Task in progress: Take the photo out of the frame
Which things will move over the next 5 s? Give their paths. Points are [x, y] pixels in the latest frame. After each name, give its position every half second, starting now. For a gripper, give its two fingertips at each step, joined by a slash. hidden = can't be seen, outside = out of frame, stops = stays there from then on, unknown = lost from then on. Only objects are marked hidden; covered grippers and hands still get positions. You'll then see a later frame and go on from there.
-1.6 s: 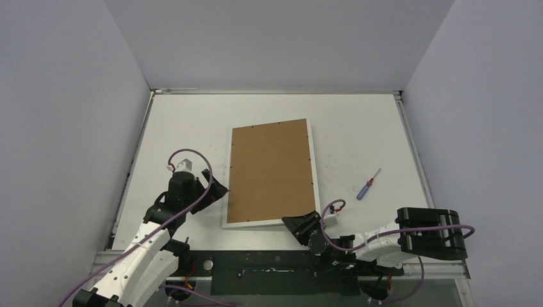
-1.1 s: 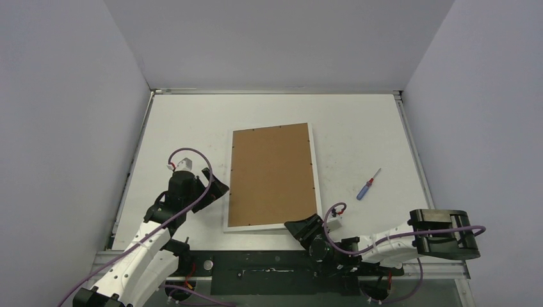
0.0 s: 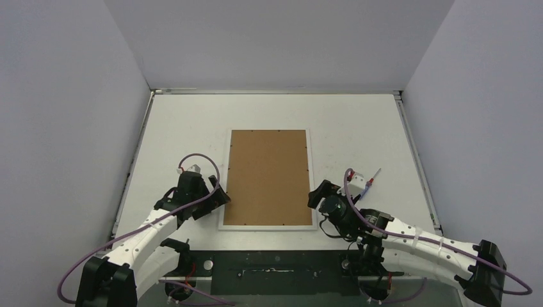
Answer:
blue and red screwdriver: [367, 186] [367, 186] [367, 186] [367, 186] [367, 186] [365, 185] [358, 180] [351, 175] [326, 169] [293, 194] [278, 210]
robot's left gripper: [212, 209]/[229, 199] [220, 206]/[236, 197] [224, 212]/[238, 205] [220, 216]/[236, 208] [217, 200]/[237, 193] [214, 203]/[235, 197] [214, 203]/[235, 197] [214, 203]/[235, 197] [220, 198]/[240, 192] [241, 180]/[254, 179] [254, 185]/[261, 184]
robot's right gripper: [311, 194]/[329, 201] [301, 201]/[318, 208] [301, 205]/[316, 211] [325, 190]/[346, 199] [360, 182]/[380, 195] [355, 189]/[369, 197] [356, 189]/[366, 195] [358, 189]/[362, 191] [322, 177]/[324, 177] [291, 207]/[292, 205] [281, 223]/[282, 220]

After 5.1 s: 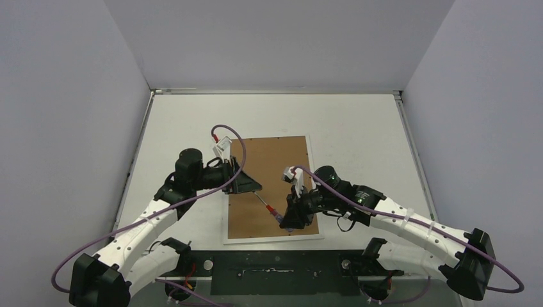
blue and red screwdriver: [275, 213] [275, 214] [275, 215] [275, 210] [277, 199] [279, 189] stops
robot's left gripper: [256, 185]/[261, 185] [260, 191]/[262, 192] [262, 194]/[262, 194] [260, 191]/[260, 191] [253, 184]/[253, 184] [256, 179]/[256, 179] stops
robot's right gripper: [280, 224]/[281, 221] [279, 223]/[280, 220] [279, 224]/[280, 221] [274, 223]/[281, 211] [292, 185]/[302, 182] [278, 193]/[283, 188] [278, 190]/[280, 187] stops

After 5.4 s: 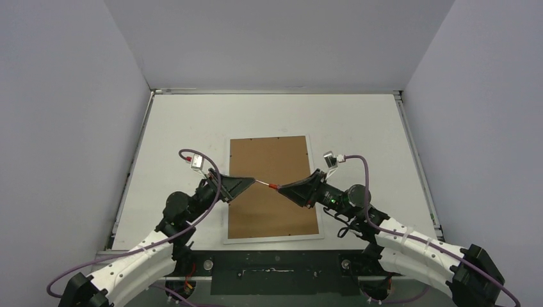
blue and red screwdriver: [278, 188] [285, 191] [289, 207] [279, 209] [265, 202] [254, 199] stops
robot's left gripper: [253, 178]/[253, 177] [226, 201]/[243, 191] [213, 217]/[233, 207] [215, 226]/[229, 220] [222, 222]/[228, 219] [227, 220]/[229, 218] [232, 216]/[234, 215] stops
robot's right gripper: [279, 189]/[280, 188] [286, 192]/[288, 191] [290, 208]/[292, 206] [277, 209]/[279, 208] [257, 201]/[260, 200] [253, 195]/[256, 195] [257, 192]/[259, 192] [258, 192]/[260, 191] [258, 196]/[260, 196] stops

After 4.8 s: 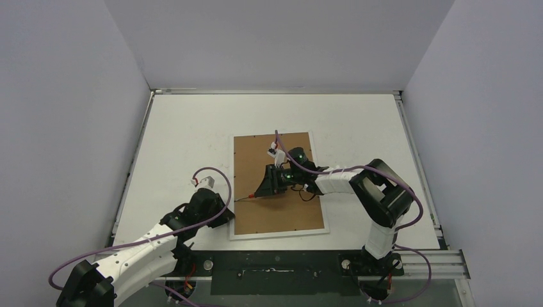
blue and red screwdriver: [255, 196] [255, 196] [254, 195] [251, 193] [247, 189] hidden hidden hidden hidden hidden [294, 176]
robot's right gripper: [255, 196]/[257, 195] [256, 196]/[258, 195] [255, 195]/[257, 195] [251, 193]/[253, 192] [243, 190]/[245, 188] [231, 192]/[234, 190] [229, 195]/[232, 193] [227, 195]/[230, 193] [226, 195]/[230, 193] [222, 191]/[226, 189] [273, 173]/[277, 172]

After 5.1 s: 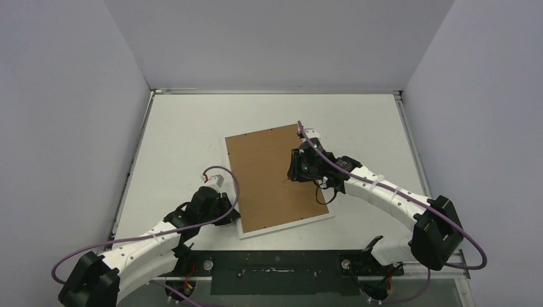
white picture frame with brown backing: [277, 179] [283, 178] [284, 178] [284, 178] [290, 180] [297, 183] stops
blue and red screwdriver: [294, 176] [300, 174] [301, 174] [299, 174] [299, 174] [297, 175] [286, 173] [279, 173] [277, 170] stops
robot's left gripper: [238, 215]/[239, 215] [244, 212]/[250, 213] [232, 183]/[244, 180] [235, 186]/[246, 183] [244, 184]/[246, 184] [253, 184]/[255, 184] stops
robot's right gripper: [288, 174]/[292, 173] [299, 170]/[303, 170] [296, 172]/[300, 172] [295, 171]/[298, 171] [295, 171]/[298, 171] [295, 173]/[298, 173] [283, 170]/[286, 170] [276, 171]/[279, 171] [275, 167]/[278, 167] stops

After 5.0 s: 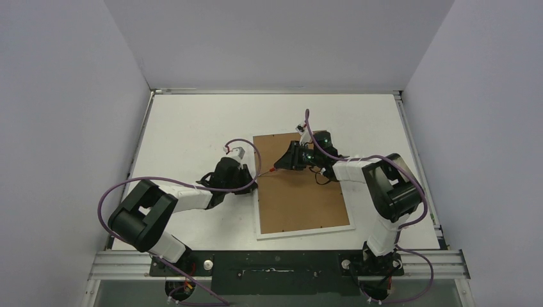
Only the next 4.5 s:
blue and red screwdriver: [277, 168] [277, 168] [277, 169] [272, 166] [268, 165] hidden [287, 181] [296, 183] [288, 186] [283, 182]
robot's left gripper: [255, 186]/[257, 186] [255, 186]/[257, 186] [255, 186]/[257, 186] [255, 186]/[256, 186] [254, 186]/[256, 186] [254, 187]/[255, 186] [245, 192]/[249, 192] [241, 183]/[250, 181] [261, 185]/[265, 182] [259, 175]/[260, 170]
robot's right gripper: [274, 165]/[276, 165] [274, 165]/[276, 165] [273, 164]/[275, 164] [269, 164]/[271, 163] [258, 162]/[261, 161] [255, 172]/[258, 170] [277, 176]/[281, 175] [296, 177]/[299, 177] [286, 179]/[289, 178] [282, 177]/[284, 177]

